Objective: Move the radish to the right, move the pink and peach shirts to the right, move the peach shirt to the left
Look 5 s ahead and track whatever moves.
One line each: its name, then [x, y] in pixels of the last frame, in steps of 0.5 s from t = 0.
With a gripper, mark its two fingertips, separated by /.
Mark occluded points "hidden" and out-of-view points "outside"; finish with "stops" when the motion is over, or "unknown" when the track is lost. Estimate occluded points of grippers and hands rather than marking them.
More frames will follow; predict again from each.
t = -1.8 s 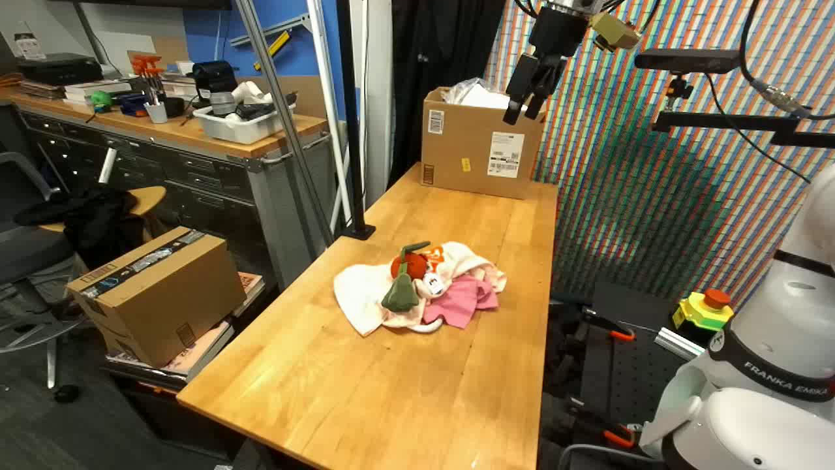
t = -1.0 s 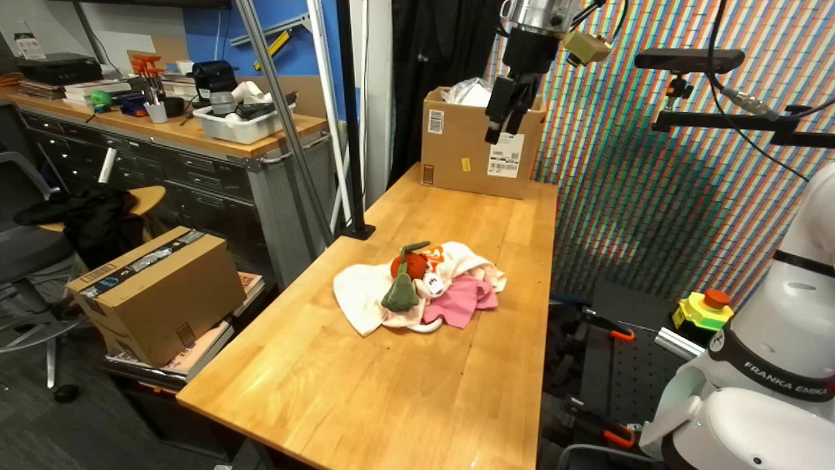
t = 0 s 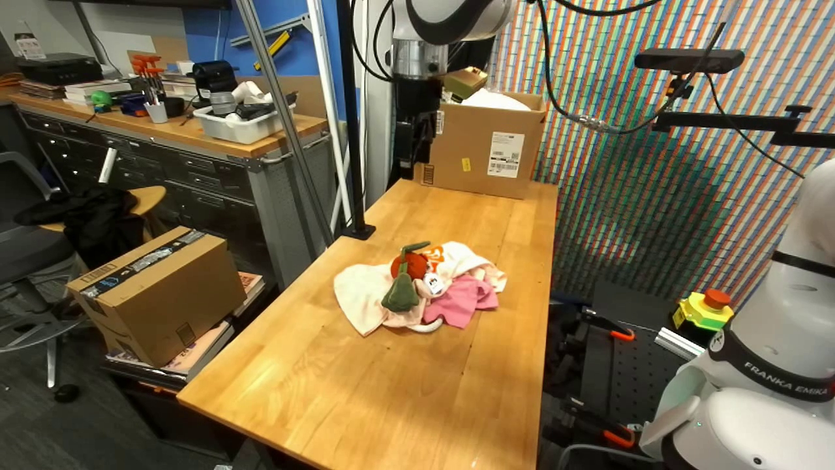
red plush radish with green leaves: [408, 277] [408, 277] [408, 277] [408, 277] [408, 277] [408, 279] [409, 281] [410, 283] [412, 283] [411, 276] [407, 243]
gripper: [424, 162]/[409, 178] [411, 189]/[397, 206] [413, 210]/[398, 227] [412, 227]/[395, 244] [412, 239]/[395, 256] [414, 252]/[397, 270] [413, 253]/[395, 271] [416, 254]/[398, 271] [412, 260]/[405, 268] [409, 258]/[407, 260] [406, 224]/[404, 225]

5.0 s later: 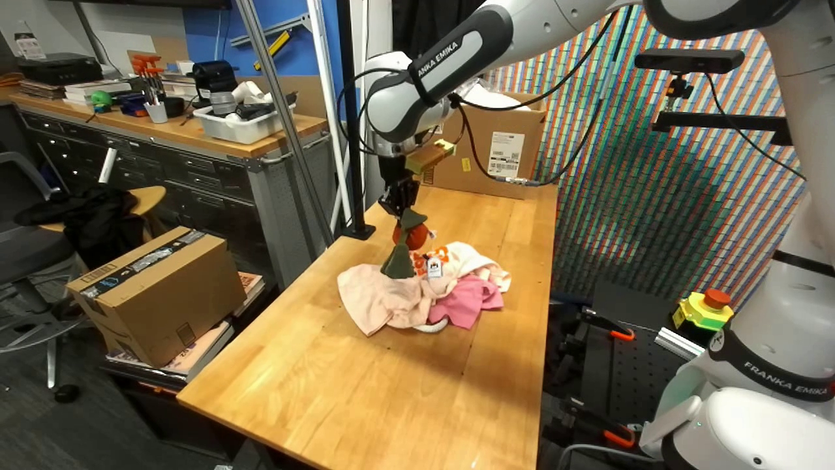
red plush radish with green leaves: [407, 243] [409, 194] [413, 172] [417, 154] [421, 142] [421, 201] stops
gripper: [406, 224]/[404, 225] [408, 177]/[406, 178] [412, 152]/[410, 153] [420, 139]/[417, 140] [426, 123]/[424, 124] [435, 119]/[421, 125] [431, 131]/[408, 141] [416, 157]/[397, 165] [397, 184]/[385, 194] [397, 210]/[382, 223] [430, 225]/[416, 240]

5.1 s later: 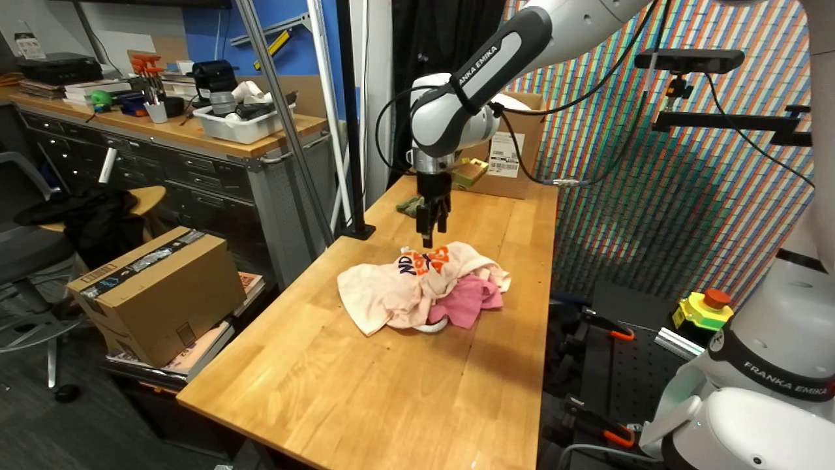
peach printed shirt: [415, 286] [415, 286] [415, 286] [415, 286] [415, 286] [415, 286] [415, 286] [415, 286] [415, 284] [413, 276] [426, 236]
pink shirt: [463, 298] [463, 298] [463, 298] [463, 298] [463, 298] [463, 298] [463, 298] [463, 298] [464, 295] [459, 281] [460, 244]
gripper: [441, 231]/[428, 246] [481, 260]/[477, 278] [472, 266]/[468, 289] [464, 259]/[456, 284] [456, 254]/[446, 277] [447, 255]/[436, 278] [448, 264]/[437, 287] [445, 270]/[438, 285] [442, 274]/[440, 277] [437, 250]/[436, 253] [436, 197]/[434, 200]

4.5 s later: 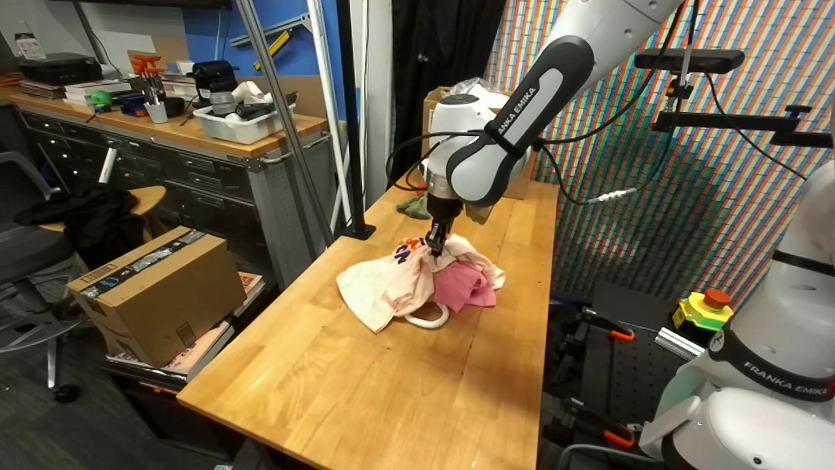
peach printed shirt: [412, 278] [425, 239] [437, 200] [457, 187] [479, 199] [493, 211] [502, 219] [507, 224] [511, 238] stops
pink shirt: [459, 283] [460, 247] [461, 210] [474, 199] [493, 211] [507, 223] [517, 232] [516, 239] [513, 255] stops
gripper: [438, 253]/[436, 256] [436, 201]/[434, 203] [447, 160]/[444, 163] [469, 156]/[467, 158] [487, 171]/[485, 174] [502, 183]/[499, 185] [517, 193]/[514, 195] [515, 196]/[507, 201] [518, 187]/[498, 202] [509, 197]/[487, 214] [503, 213]/[486, 234]

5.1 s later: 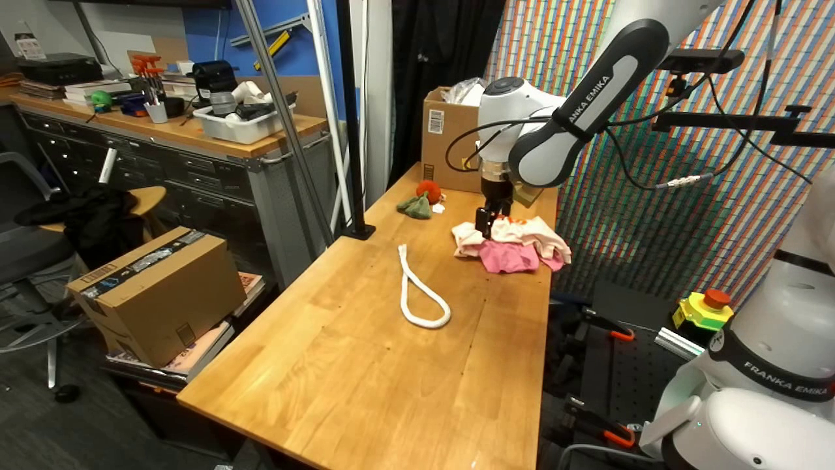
peach printed shirt: [511, 238] [511, 238] [511, 238] [511, 238] [511, 238] [511, 238] [512, 238] [513, 237] [512, 234] [511, 231] [496, 211]
gripper: [504, 215]/[487, 236] [509, 217]/[494, 240] [505, 214]/[489, 237] [501, 212]/[484, 235] [498, 206]/[481, 229] [498, 204]/[481, 226] [498, 210]/[481, 232] [493, 217]/[486, 227] [489, 221]/[488, 222] [484, 200]/[483, 201] [485, 152]/[484, 153]

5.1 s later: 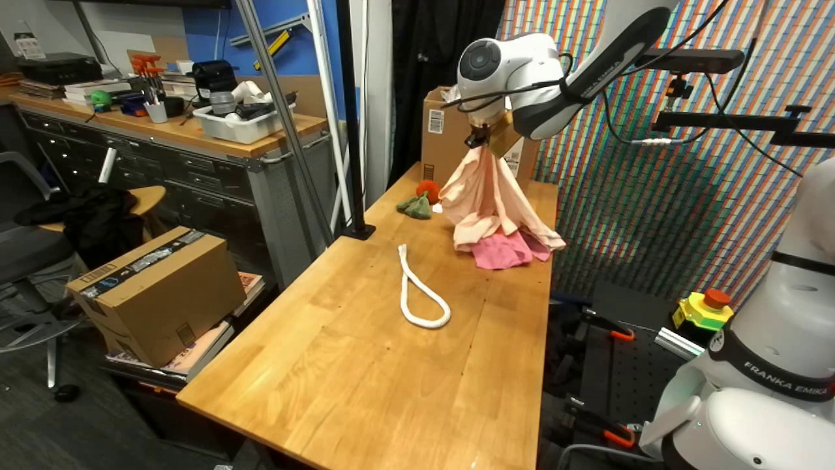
peach printed shirt: [492, 205] [483, 178] [473, 152] [463, 128] [442, 150] [421, 173] [397, 196] [363, 220] [330, 244] [300, 265] [298, 290]
gripper: [486, 139]/[486, 140] [491, 97]/[490, 97] [490, 48]/[489, 49] [477, 29]/[476, 29] [439, 53]/[438, 53] [413, 75]/[412, 76] [386, 81]/[385, 81] [347, 110]/[346, 111] [305, 128]/[305, 129] [272, 143]/[271, 144] [271, 175]/[270, 176]

